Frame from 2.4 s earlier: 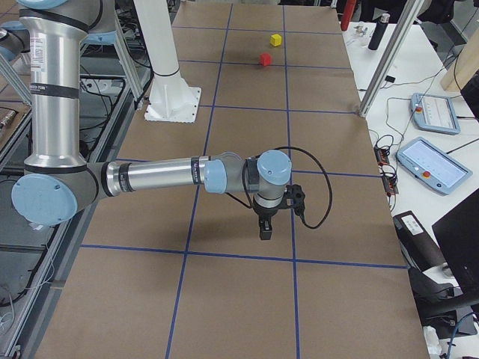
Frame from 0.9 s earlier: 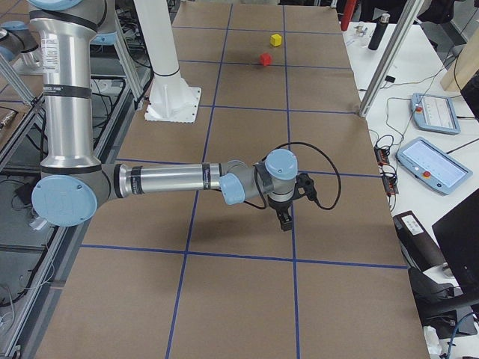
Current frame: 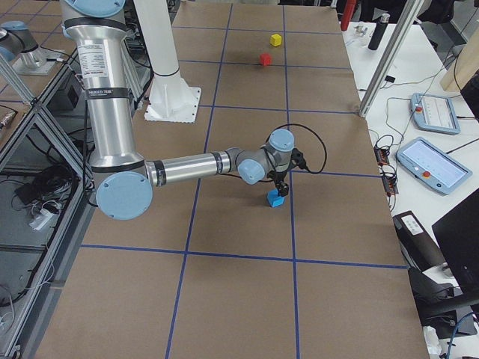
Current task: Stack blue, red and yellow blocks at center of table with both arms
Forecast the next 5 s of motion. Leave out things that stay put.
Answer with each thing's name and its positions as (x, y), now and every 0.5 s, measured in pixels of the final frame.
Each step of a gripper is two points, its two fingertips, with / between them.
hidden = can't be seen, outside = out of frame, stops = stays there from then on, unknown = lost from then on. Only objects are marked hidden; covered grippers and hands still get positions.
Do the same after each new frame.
blue block: (275, 198) (275, 198) (275, 198) (275, 198) (275, 198) (277, 186) (282, 158) (283, 132) (275, 112) (270, 102) (268, 105)
robot's right gripper: (270, 177)/(280, 193) (272, 182)/(283, 198) (279, 179)/(290, 195) (276, 187)/(287, 204) (273, 188)/(284, 205) (274, 191)/(281, 202) (282, 167)/(288, 177) (283, 112)/(286, 121) (278, 92)/(278, 99) (272, 97)/(272, 103) (269, 102)/(269, 108)

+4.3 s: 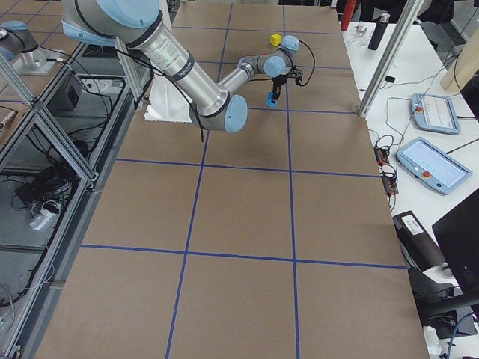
robot's left gripper: outside/(279, 2) outside/(279, 2) outside/(279, 2) outside/(279, 2) (281, 4)/(279, 9) (276, 15)/(278, 21) (269, 33)/(273, 40) (262, 48)/(267, 55) (261, 53)/(265, 60) stops
robot's right gripper: (274, 95)/(274, 101) (270, 100)/(270, 107) (269, 101)/(268, 108) (271, 93)/(271, 104) (279, 94)/(279, 107) (286, 110)/(288, 124) (288, 123)/(291, 138) (288, 132)/(292, 146) stops

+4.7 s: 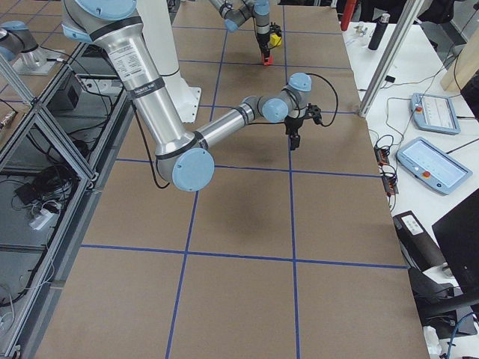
red block: (267, 59) (269, 67) (271, 76) (272, 83) (272, 88) (271, 93) (271, 96) stops
robot's left gripper: (262, 56)/(265, 61) (265, 53)/(267, 58) (267, 64)/(268, 70) (269, 80)/(268, 86) (268, 87)/(268, 93) (267, 91)/(267, 97) (266, 92)/(266, 98) (266, 92)/(266, 98) (266, 92)/(266, 98) (265, 89)/(265, 99) (273, 77)/(273, 87)
robot's right gripper: (288, 134)/(292, 149) (288, 135)/(292, 150) (292, 145)/(297, 160) (295, 153)/(299, 170) stops

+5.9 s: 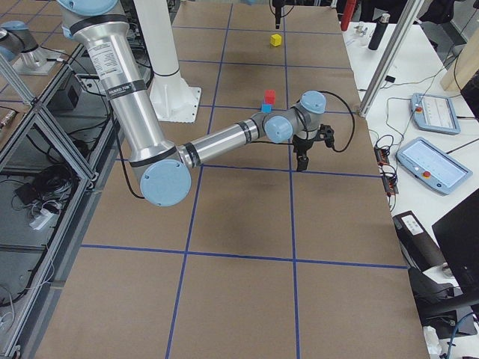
yellow block: (275, 40) (275, 40) (275, 40) (275, 40) (275, 40) (276, 40) (276, 40) (276, 40) (271, 51) (267, 63) (264, 74)
robot's left gripper: (278, 20)/(276, 29) (276, 18)/(281, 27) (277, 23)/(284, 31) (274, 29)/(282, 36) (272, 33)/(279, 39) (271, 35)/(277, 42) (270, 36)/(276, 42) (272, 38)/(276, 42) (275, 34)/(277, 38) (272, 46)/(273, 53) (260, 71)/(261, 78)

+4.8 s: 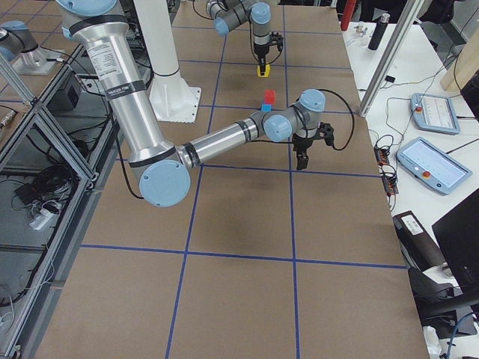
yellow block: (263, 70) (264, 80) (265, 88) stops
robot's left gripper: (262, 62)/(263, 69) (261, 83)/(261, 90) (262, 85)/(262, 92) (264, 84)/(264, 91) (265, 85)/(265, 91) (266, 85)/(266, 92) (266, 86)/(266, 92) (266, 85)/(266, 92) (265, 83)/(266, 93) (267, 77)/(268, 89) (274, 48)/(273, 58)
robot's right gripper: (296, 151)/(299, 169) (296, 151)/(299, 168) (296, 151)/(299, 169) (296, 151)/(299, 169) (296, 151)/(299, 169) (296, 151)/(299, 169) (296, 151)/(300, 169) (296, 151)/(300, 169) (297, 151)/(300, 169) (299, 150)/(302, 168) (304, 146)/(309, 164)

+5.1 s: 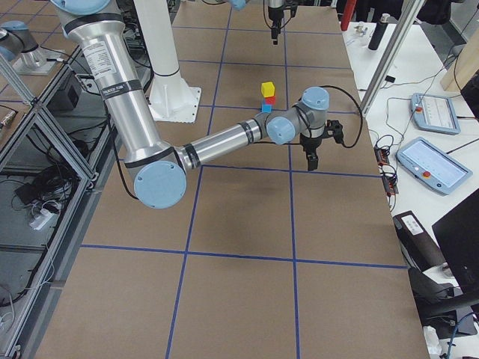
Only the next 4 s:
robot's left gripper: (276, 40)/(274, 50) outside/(287, 7) outside outside outside outside stops
robot's right gripper: (305, 149)/(310, 167) (315, 178)/(319, 200) (306, 209)/(309, 235) (282, 221)/(282, 248) (274, 224)/(273, 251) (270, 227)/(268, 254) (264, 221)/(261, 247) stops

